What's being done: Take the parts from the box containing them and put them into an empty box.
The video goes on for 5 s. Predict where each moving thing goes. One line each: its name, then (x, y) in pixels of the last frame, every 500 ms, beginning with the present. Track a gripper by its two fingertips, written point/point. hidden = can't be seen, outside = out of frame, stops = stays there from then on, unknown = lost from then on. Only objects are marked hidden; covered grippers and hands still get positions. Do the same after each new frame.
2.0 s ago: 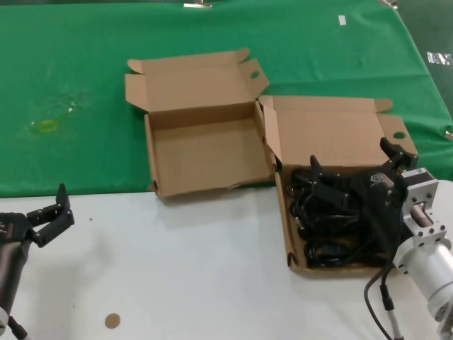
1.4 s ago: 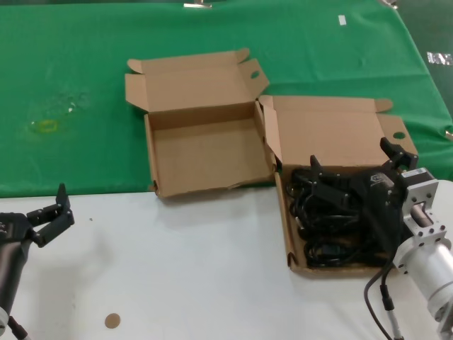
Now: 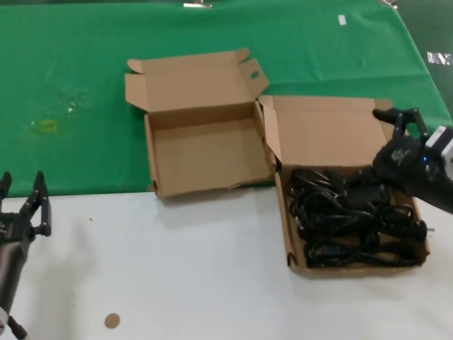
bundled black power cord: (356, 215) (356, 215) (356, 215) (356, 215) (356, 215) (357, 214) (354, 202) (330, 177) (266, 155) (202, 132) (200, 132)
robot's left gripper: (9, 179)/(44, 177) (20, 177)/(35, 176) (24, 176)/(30, 176) stops
robot's right gripper: (329, 170)/(375, 115) (352, 212)/(359, 136) (379, 242)/(364, 169) (381, 247)/(363, 179) (373, 241)/(358, 186) (367, 232)/(358, 198) (365, 218)/(361, 203) (337, 179)/(334, 166) (256, 153)/(254, 140) (207, 139)/(205, 127) (205, 140)/(203, 127)

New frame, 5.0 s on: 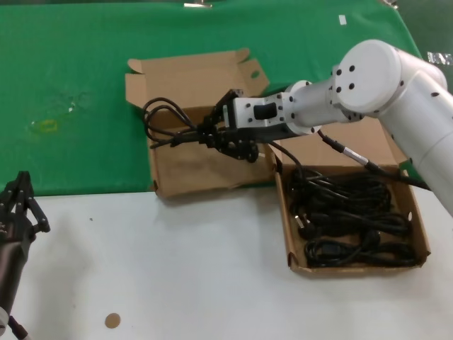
bundled black power cord: (200, 132) (208, 135) (203, 149) stops
robot's left gripper: (24, 176)/(30, 176) (24, 176)/(30, 176) (24, 176)/(30, 176) (24, 176)/(30, 176) (23, 176)/(32, 176) (12, 178)/(42, 176) outside/(54, 180) outside/(61, 183) outside/(64, 185) stops
robot's right gripper: (205, 140)/(203, 127) (212, 140)/(210, 127) (216, 144)/(213, 121) (222, 146)/(216, 98) (216, 154)/(213, 93) (199, 160)/(214, 94) (203, 157)/(238, 98) (232, 153)/(283, 107) (280, 155)/(342, 126) (316, 160)/(383, 143) (316, 160)/(383, 143)

